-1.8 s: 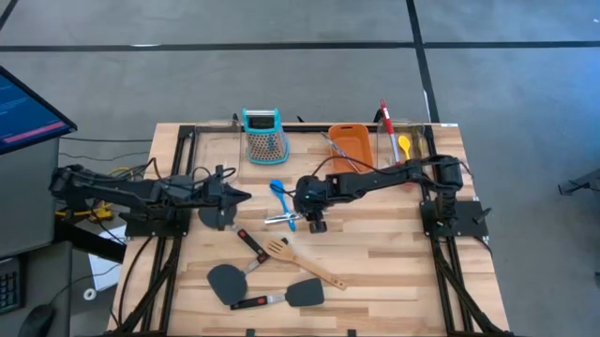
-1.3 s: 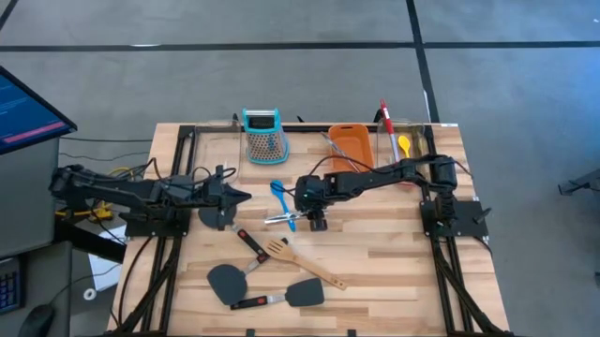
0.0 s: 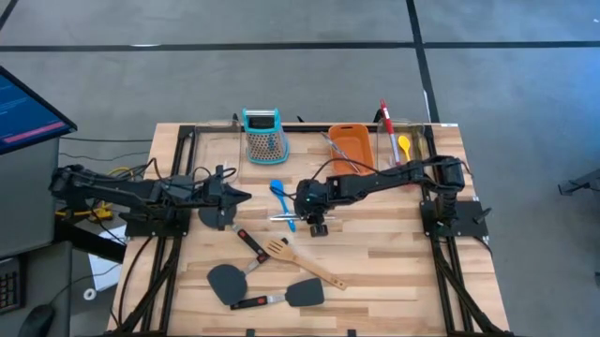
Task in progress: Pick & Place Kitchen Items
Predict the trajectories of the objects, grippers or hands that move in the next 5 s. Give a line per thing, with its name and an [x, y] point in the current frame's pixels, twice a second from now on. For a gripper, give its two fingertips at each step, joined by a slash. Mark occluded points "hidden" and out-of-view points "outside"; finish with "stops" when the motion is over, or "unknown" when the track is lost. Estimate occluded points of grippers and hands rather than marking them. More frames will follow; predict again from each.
silver table knife: [301, 218] [306, 218] [307, 218] [307, 218] [307, 218] [307, 218] [311, 196] [314, 173] [319, 149] [322, 132] [327, 133]
robot's right gripper: [303, 220]/[302, 213] [305, 222]/[304, 215] [306, 222]/[305, 215] [306, 220]/[306, 217] [306, 220]/[306, 217] [306, 220]/[306, 217] [301, 219]/[301, 216] [302, 191]/[302, 187] [314, 149]/[315, 145] [320, 128]/[321, 125] [321, 132]/[323, 129]

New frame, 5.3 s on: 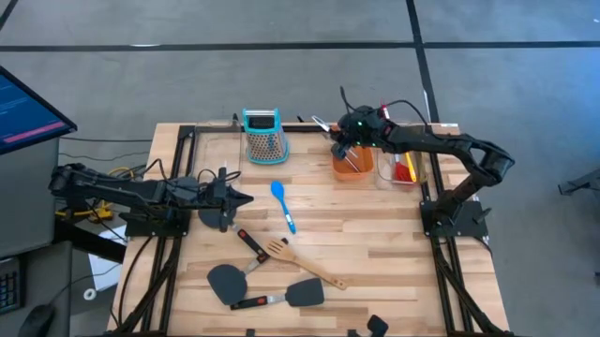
silver table knife: [334, 136] [338, 143] [340, 145] stops
robot's right gripper: [331, 137]/[333, 134] [336, 143]/[338, 141] [339, 143]/[342, 140] [336, 141]/[341, 135] [334, 168]/[335, 166] [330, 199]/[330, 199] [324, 205]/[324, 205] [325, 205]/[325, 205] [315, 213]/[315, 213] [310, 204]/[310, 204] [321, 208]/[321, 208]

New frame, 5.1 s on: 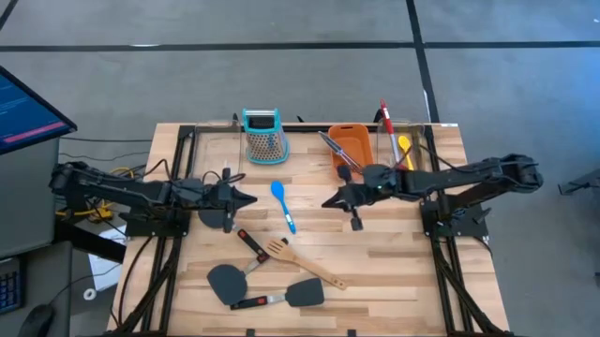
robot's left gripper: [257, 199]/[257, 199] [260, 194]/[260, 194] [274, 195]/[274, 195] [273, 194]/[273, 194] [275, 187]/[275, 187] [274, 193]/[274, 194] [286, 209]/[286, 209] [288, 213]/[288, 213] [288, 216]/[288, 216] [290, 215]/[290, 215] [294, 217]/[294, 217]
robot's right gripper: [322, 207]/[322, 207] [333, 199]/[333, 199] stops

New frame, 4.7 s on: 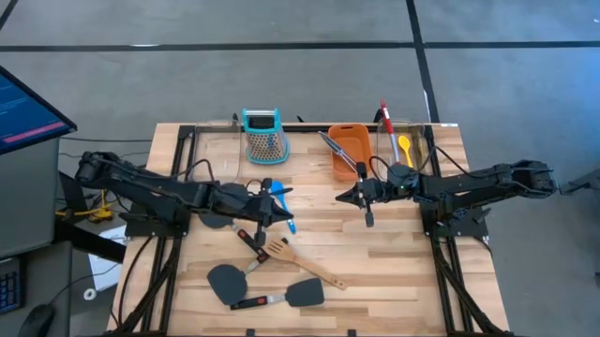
robot's left gripper: [293, 216]/[293, 216] [294, 217]/[294, 217] [303, 230]/[303, 231] [313, 242]/[313, 242] [303, 254]/[303, 254] [303, 255]/[303, 255] [303, 253]/[302, 256] [301, 251]/[300, 257] stops

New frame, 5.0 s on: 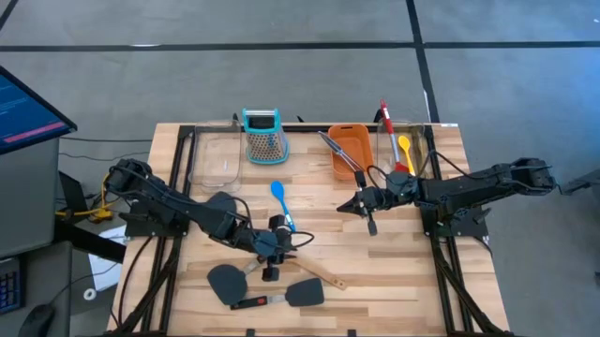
robot's left gripper: [297, 252]/[296, 257] [300, 248]/[299, 254] [300, 248]/[300, 253] [305, 246]/[305, 252] [317, 261]/[317, 261] [311, 257]/[311, 257] [301, 256]/[301, 256] [301, 256]/[301, 256] [300, 254]/[300, 257] [294, 251]/[293, 260] [302, 259]/[301, 269]

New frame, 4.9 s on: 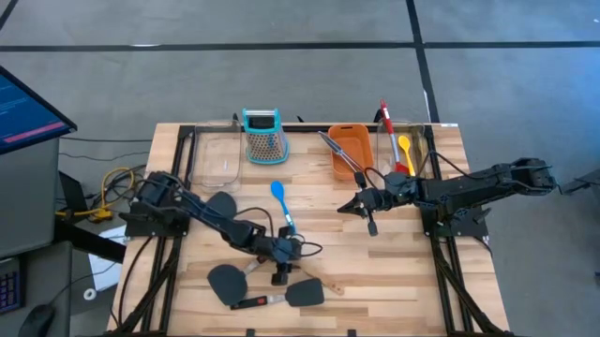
robot's left gripper: [301, 259]/[300, 269] [300, 260]/[300, 269] [298, 260]/[297, 270] [306, 253]/[305, 263] [318, 248]/[317, 256] [319, 258]/[318, 265] [299, 260]/[298, 267] [297, 260]/[295, 266] stops

